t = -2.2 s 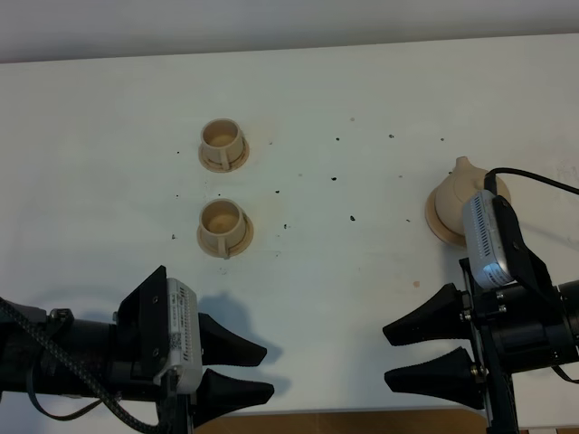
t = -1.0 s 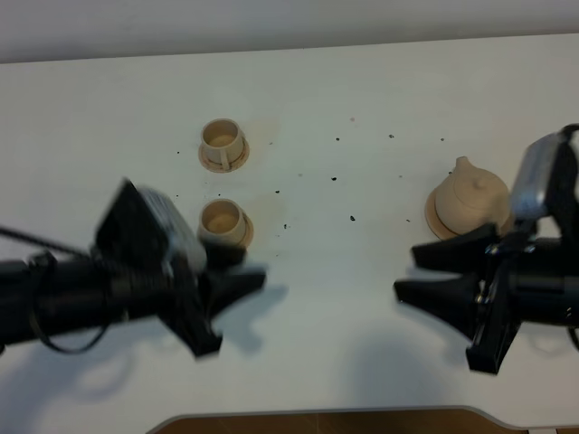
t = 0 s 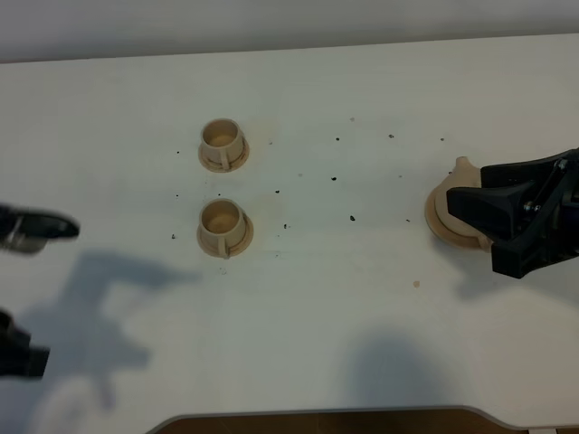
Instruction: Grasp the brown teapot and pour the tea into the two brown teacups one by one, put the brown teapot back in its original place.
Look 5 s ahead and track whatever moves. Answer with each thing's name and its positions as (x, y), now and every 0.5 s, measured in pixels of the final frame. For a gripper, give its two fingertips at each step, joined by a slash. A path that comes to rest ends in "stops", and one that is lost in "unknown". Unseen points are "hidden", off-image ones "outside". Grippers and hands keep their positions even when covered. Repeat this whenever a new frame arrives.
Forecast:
right gripper: (448, 199)/(481, 175) (448, 199)/(481, 175) (441, 197)/(474, 175) (434, 196)/(466, 175) (427, 194)/(459, 175) (438, 190)/(473, 175) (450, 185)/(488, 176) (462, 200)/(501, 192) (476, 227)/(513, 218) (481, 237)/(517, 227) (484, 239)/(518, 228)

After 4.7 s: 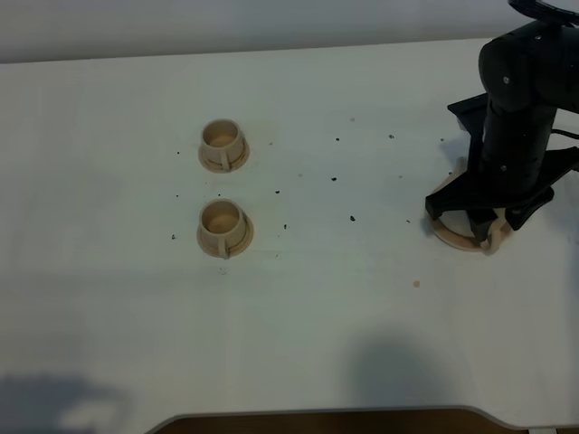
brown teapot: (473, 203) (473, 203) (473, 203) (473, 203) (473, 204) (474, 205) (475, 205) (476, 204) (477, 199) (462, 181) (411, 142)
right gripper: (480, 241)/(516, 229) (486, 239)/(519, 227) (490, 237)/(523, 224) (491, 238)/(523, 224) (494, 237)/(520, 226) (500, 236)/(515, 229) (502, 236)/(515, 230) (504, 233)/(516, 227) (505, 225)/(518, 219) (491, 207)/(503, 201) (440, 169)/(450, 162)

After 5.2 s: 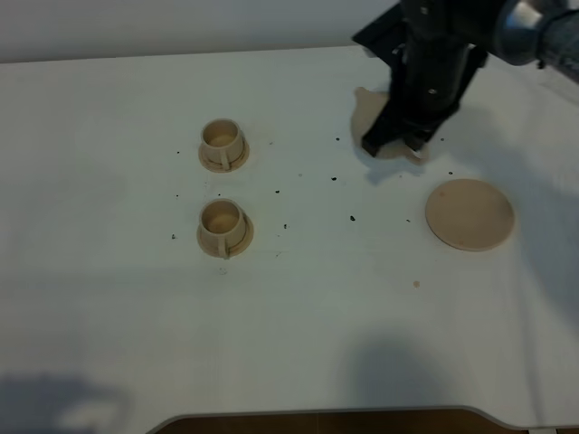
brown teapot: (386, 124) (311, 112) (286, 132) hidden hidden hidden hidden (263, 111) (259, 114) (259, 119) (257, 112)
right gripper: (415, 151)/(425, 144) (340, 134)/(347, 127) (319, 143)/(325, 135) (305, 129)/(308, 120) (292, 116)/(293, 107) (289, 108)/(288, 99) (290, 102)/(288, 93) (294, 98)/(290, 88) (292, 100)/(288, 90) (295, 98)/(290, 87) (291, 85)/(284, 74)

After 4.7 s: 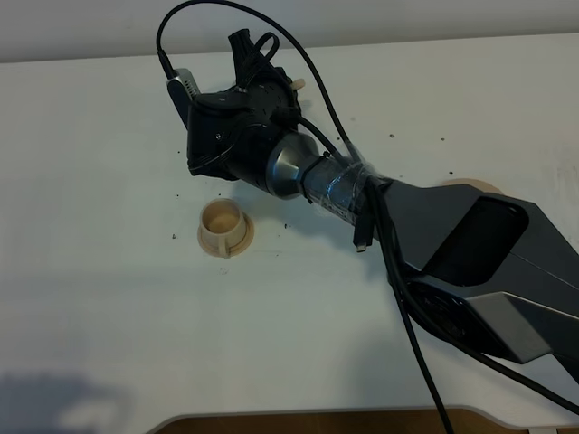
brown teapot: (258, 117) (257, 109) (257, 104) (257, 98) (257, 93) (256, 89) (254, 86) (253, 85) (252, 84) (256, 99) (256, 101)
right gripper: (293, 93)/(288, 82) (289, 80)/(282, 70) (288, 74)/(281, 64) (288, 67)/(279, 59) (286, 61)/(277, 53) (284, 55)/(275, 48) (282, 52)/(272, 45) (280, 50)/(270, 44) (277, 48)/(267, 42) (286, 67)/(277, 58) (290, 79)/(285, 70)

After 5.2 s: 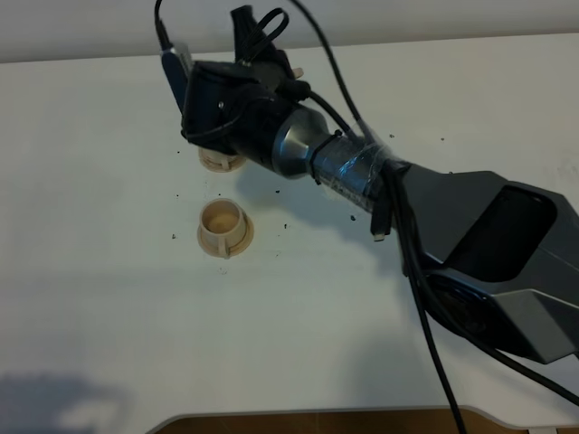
brown teapot: (256, 100) (251, 107) (268, 138) (275, 129) hidden hidden hidden (273, 198) (271, 196) (268, 193) (265, 184)
right gripper: (290, 83)/(287, 73) (282, 98)/(284, 89) (297, 149)/(303, 140) (306, 145)/(313, 137) (310, 143)/(315, 135) (307, 182)/(309, 171) (307, 192)/(306, 181) (313, 192)/(310, 181) (311, 184)/(306, 172) (308, 177)/(301, 166) (304, 166)/(296, 157)

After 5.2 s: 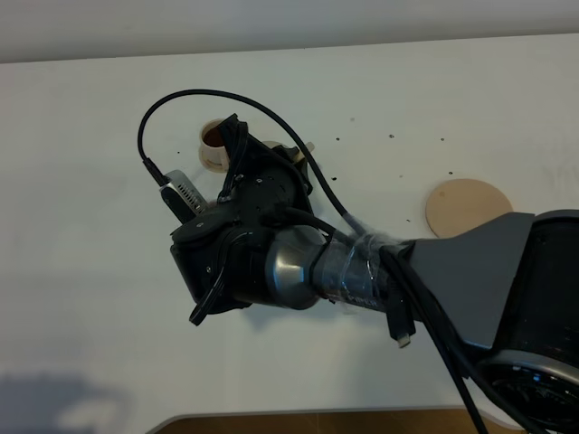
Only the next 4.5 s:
brown teapot: (264, 181) (255, 176) (253, 171) (251, 166) (250, 164) (249, 163) (248, 161) (246, 157) (244, 154) (242, 151)
right gripper: (302, 163)/(294, 154) (287, 154)/(277, 146) (283, 146)/(272, 139) (279, 141)/(268, 134) (276, 138)/(266, 131) (274, 136)/(264, 129) (272, 133)/(261, 127) (269, 128)/(258, 122) (266, 122)/(254, 117) (263, 118)/(251, 113)

